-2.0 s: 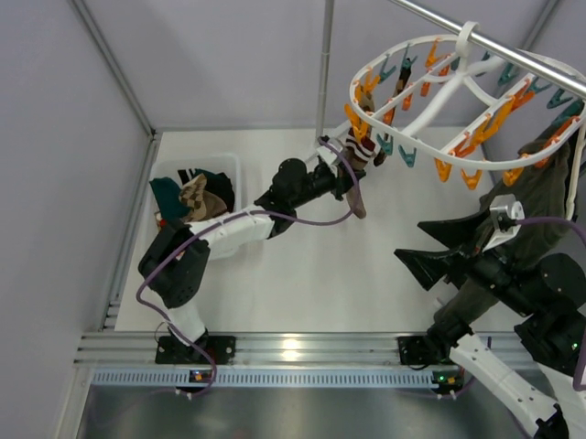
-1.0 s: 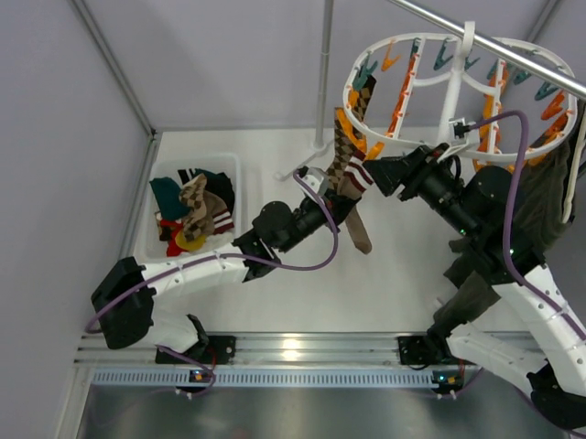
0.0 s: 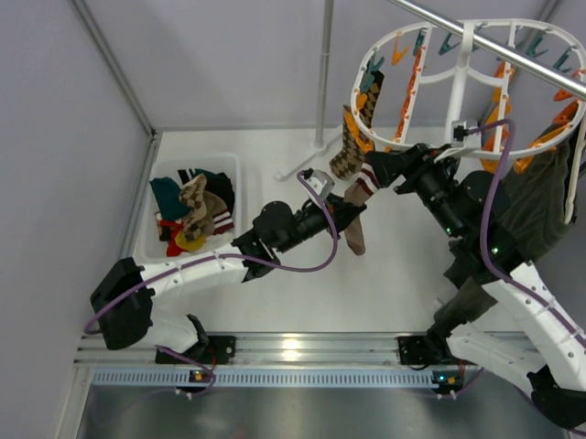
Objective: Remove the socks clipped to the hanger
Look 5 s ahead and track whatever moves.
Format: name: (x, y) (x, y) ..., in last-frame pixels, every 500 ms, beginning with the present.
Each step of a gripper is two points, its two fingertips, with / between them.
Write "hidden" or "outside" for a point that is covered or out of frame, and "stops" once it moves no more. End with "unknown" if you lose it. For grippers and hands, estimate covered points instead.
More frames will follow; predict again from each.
tan sock with striped cuff: (359, 206) (360, 208) (360, 204) (359, 214) (361, 214) (339, 207) (243, 207) (199, 203) (203, 211) stops
light brown argyle sock: (350, 146) (353, 154) (347, 146) (343, 146) (344, 140) (338, 145) (347, 140) (345, 156) (361, 163) (348, 167) (358, 171)
dark brown argyle sock: (364, 115) (367, 117) (361, 115) (357, 108) (355, 109) (352, 111) (355, 107) (351, 116) (364, 123) (353, 120) (357, 130)
white clip hanger: (470, 91) (471, 89) (462, 96) (457, 87) (454, 86) (452, 88) (456, 82) (461, 92) (468, 100) (472, 99) (473, 104)
olive green garment: (517, 224) (517, 224) (517, 222) (516, 221) (515, 221) (515, 221) (515, 221) (511, 225) (503, 233) (501, 233) (499, 235)
robot's left gripper: (365, 205)/(366, 205) (366, 206)/(366, 206) (367, 205)/(367, 205) (369, 209)/(369, 209) (372, 214)/(373, 214) (351, 206)/(351, 207) (239, 187)/(239, 186) (166, 152)/(168, 151) (195, 198)/(203, 197) (184, 199)/(215, 194) (174, 180)/(207, 170)
robot's right gripper: (369, 152)/(389, 151) (373, 155)/(395, 153) (377, 159)/(400, 157) (360, 159)/(382, 156) (360, 146)/(374, 144) (363, 142)/(374, 141) (352, 151)/(383, 146) (370, 187)/(396, 175) (373, 191)/(399, 177) (377, 188)/(406, 177) (381, 192)/(414, 173)

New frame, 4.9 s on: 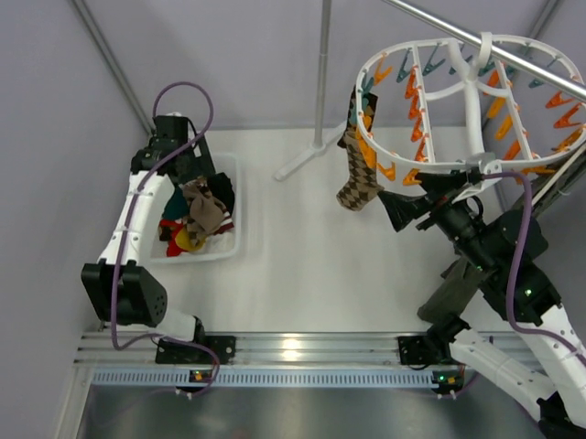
light brown argyle sock: (360, 171) (354, 171) (354, 172) (358, 172) (355, 176) (340, 177) (332, 182) (329, 185) (330, 192) (330, 200) (330, 202)
dark brown argyle sock: (358, 130) (355, 129) (355, 129) (356, 128) (358, 131) (362, 135) (357, 135) (355, 130) (353, 131) (350, 131) (331, 140)
white clip hanger: (472, 103) (475, 104) (475, 104) (475, 103) (475, 102) (473, 104) (476, 99) (473, 101) (474, 98) (469, 89) (449, 77)
robot's left gripper: (173, 181)/(206, 172) (229, 169)/(260, 168) (319, 165)/(336, 183) (354, 149)/(365, 164) (368, 168)/(368, 168) (351, 167)/(351, 167) (340, 171)/(340, 171) (340, 174)/(340, 174) (341, 181)/(341, 181) (341, 193)/(341, 193) (341, 199)/(341, 199)
robot's right gripper: (380, 190)/(412, 173) (382, 215)/(412, 187) (397, 280)/(407, 227) (401, 302)/(404, 245) (384, 280)/(390, 230) (368, 219)/(386, 191) (327, 182)/(340, 170) (328, 150)/(350, 147) (320, 148)/(348, 155) (338, 146)/(366, 158) (340, 138)/(362, 153)

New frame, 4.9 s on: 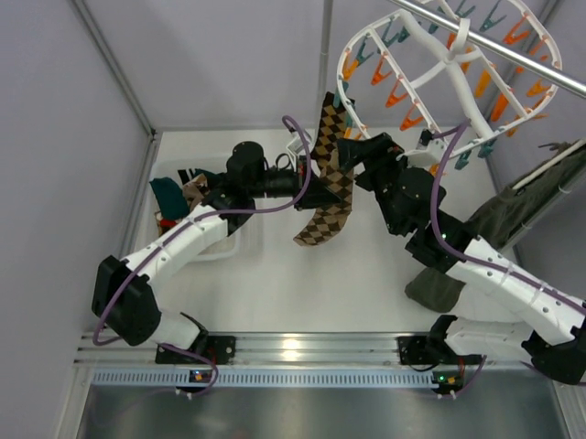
light brown argyle sock: (330, 201) (330, 204) (334, 205) (340, 193) (358, 201) (368, 210) (393, 218) (400, 219) (405, 223) (408, 230) (411, 236)
dark brown argyle sock: (331, 139) (327, 146) (334, 148) (328, 151) (329, 160) (335, 157) (354, 183) (358, 185) (348, 190) (366, 190) (350, 192)
white clip hanger: (451, 77) (434, 78) (448, 80) (437, 89) (440, 88) (439, 88) (441, 83) (442, 83) (449, 80) (454, 85) (448, 82)
robot's left gripper: (341, 199)/(341, 199) (341, 200)/(341, 200) (349, 196)/(349, 196) (350, 188)/(350, 189) (367, 191)/(367, 191) (371, 206)/(371, 206) (392, 216)/(392, 217) (400, 210)/(400, 210) (408, 212)/(408, 212) (411, 229)/(411, 229) (419, 240)/(419, 240)
robot's right gripper: (341, 139)/(364, 153) (331, 144)/(351, 161) (326, 143)/(355, 156) (343, 183)/(374, 184) (378, 194)/(409, 187) (383, 171)/(416, 163) (380, 158)/(417, 152) (394, 159)/(428, 156) (397, 175)/(432, 171) (400, 189)/(436, 183) (387, 180)/(424, 175)

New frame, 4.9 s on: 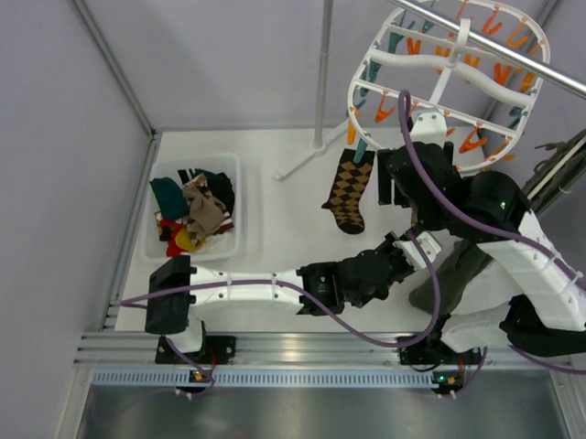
dark brown argyle sock: (349, 191) (357, 198) (364, 201) (363, 198) (360, 198) (359, 200) (361, 201) (366, 200) stops
robot's right gripper: (387, 180)/(424, 176) (402, 178)/(440, 176) (412, 185)/(453, 183) (423, 189)/(465, 187) (411, 189)/(449, 184) (417, 182)/(455, 179) (405, 191)/(439, 184) (409, 187)/(443, 183) (414, 180)/(448, 179) (420, 180)/(448, 180) (430, 179)/(441, 180)

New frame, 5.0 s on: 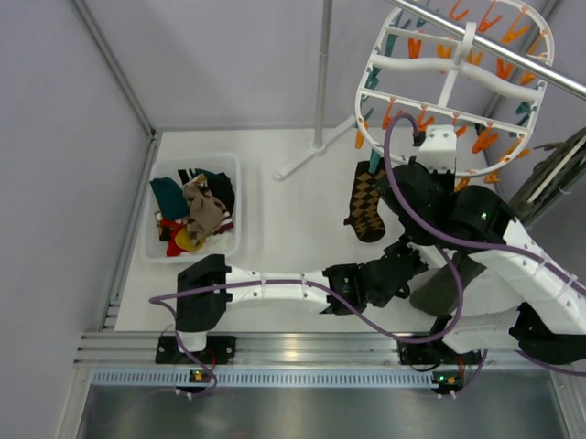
light brown argyle sock: (418, 241) (368, 256) (278, 225) (205, 190) (204, 204) stops
dark brown argyle sock: (367, 202) (369, 200) (371, 209) (364, 197) (352, 182) (337, 166) (344, 148) (337, 145) (340, 145) (343, 146) (330, 146)
white clip hanger: (454, 83) (455, 86) (450, 93) (448, 98) (452, 98) (457, 97) (460, 95) stops
olive green garment: (497, 229) (497, 229) (497, 229) (497, 229) (497, 229) (497, 229) (500, 226) (510, 218) stops
robot's left gripper: (421, 236)/(421, 236) (378, 242)/(378, 243) (265, 191)/(266, 191) (181, 158)/(182, 158) (204, 192)/(209, 190) (181, 168)/(213, 158) (268, 160)/(293, 170) (319, 162)/(342, 177) (321, 139)/(347, 153) (332, 126)/(355, 140) (339, 142)/(339, 142)
robot's right gripper: (430, 179)/(441, 180) (428, 182)/(444, 182) (393, 195)/(439, 188) (377, 245)/(406, 220) (373, 269)/(390, 236) (381, 252)/(406, 228) (398, 246)/(425, 227) (408, 247)/(432, 228) (396, 264)/(415, 235) (372, 271)/(390, 239) (368, 263)/(389, 232)

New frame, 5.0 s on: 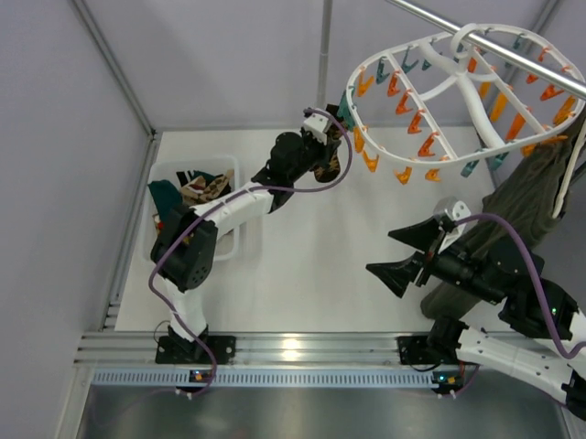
dark brown argyle sock: (330, 145) (328, 170) (391, 220) (428, 244) (428, 240) (426, 238) (425, 238) (411, 249) (312, 191) (199, 154) (199, 199)
white clip hanger: (465, 97) (441, 103) (457, 99) (454, 99) (454, 96) (458, 94) (459, 94) (460, 96) (455, 105) stops
robot's left gripper: (339, 141)/(339, 141) (334, 162)/(334, 162) (391, 208)/(391, 209) (434, 224)/(434, 224) (432, 220)/(432, 221) (430, 217)/(430, 217) (429, 216)/(429, 216) (414, 227)/(414, 227) (295, 194)/(295, 194) (191, 165)/(191, 164) (195, 188)/(197, 188)
robot's right gripper: (367, 263)/(388, 232) (392, 244)/(415, 217) (428, 207)/(457, 189) (437, 190)/(476, 187) (433, 182)/(468, 181) (429, 186)/(462, 184) (438, 187)/(466, 185) (444, 187)/(462, 186) (415, 214)/(457, 200) (402, 280)/(417, 238) (381, 299)/(387, 253)

